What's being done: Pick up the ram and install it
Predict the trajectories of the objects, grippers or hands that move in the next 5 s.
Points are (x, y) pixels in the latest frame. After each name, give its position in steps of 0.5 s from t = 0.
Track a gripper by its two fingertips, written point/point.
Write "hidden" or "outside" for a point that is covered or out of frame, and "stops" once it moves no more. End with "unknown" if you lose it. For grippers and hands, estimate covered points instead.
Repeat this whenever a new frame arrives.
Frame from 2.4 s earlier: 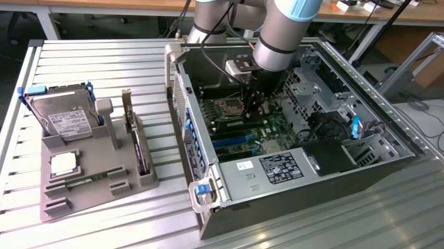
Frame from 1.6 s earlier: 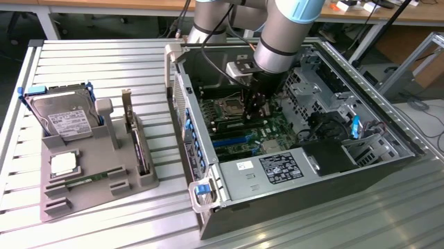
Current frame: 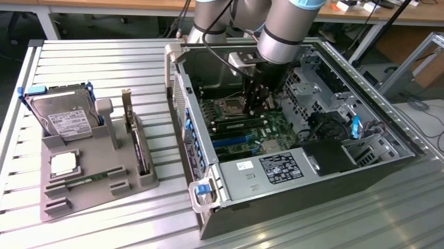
gripper: (246, 111)/(249, 116) (253, 110)/(253, 110) (267, 108)/(268, 109) (279, 107)/(279, 107) (279, 107)/(279, 107) (273, 109)/(273, 110) (267, 112)/(267, 112) (265, 114)/(265, 114) (264, 116)/(264, 116) stops

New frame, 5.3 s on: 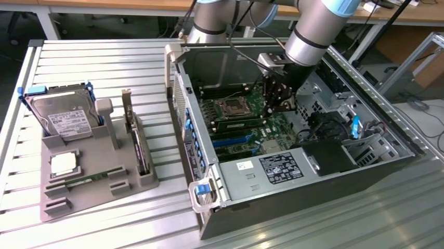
gripper: (264, 115)/(264, 115) (255, 116)/(255, 116) (241, 117)/(241, 118) (231, 119)/(231, 119) (226, 121)/(226, 121) (224, 123)/(224, 123) (226, 118)/(226, 118) (232, 116)/(232, 116) (249, 113)/(249, 113) (259, 111)/(259, 111) (271, 109)/(271, 109)

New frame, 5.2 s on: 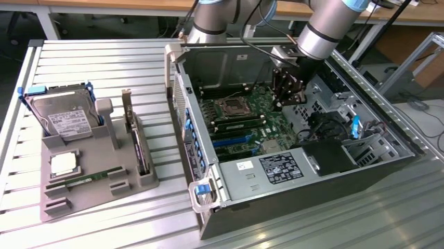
gripper: (273, 108)/(273, 109) (277, 102)/(277, 102) (281, 95)/(281, 95) (285, 95)/(285, 95) stops

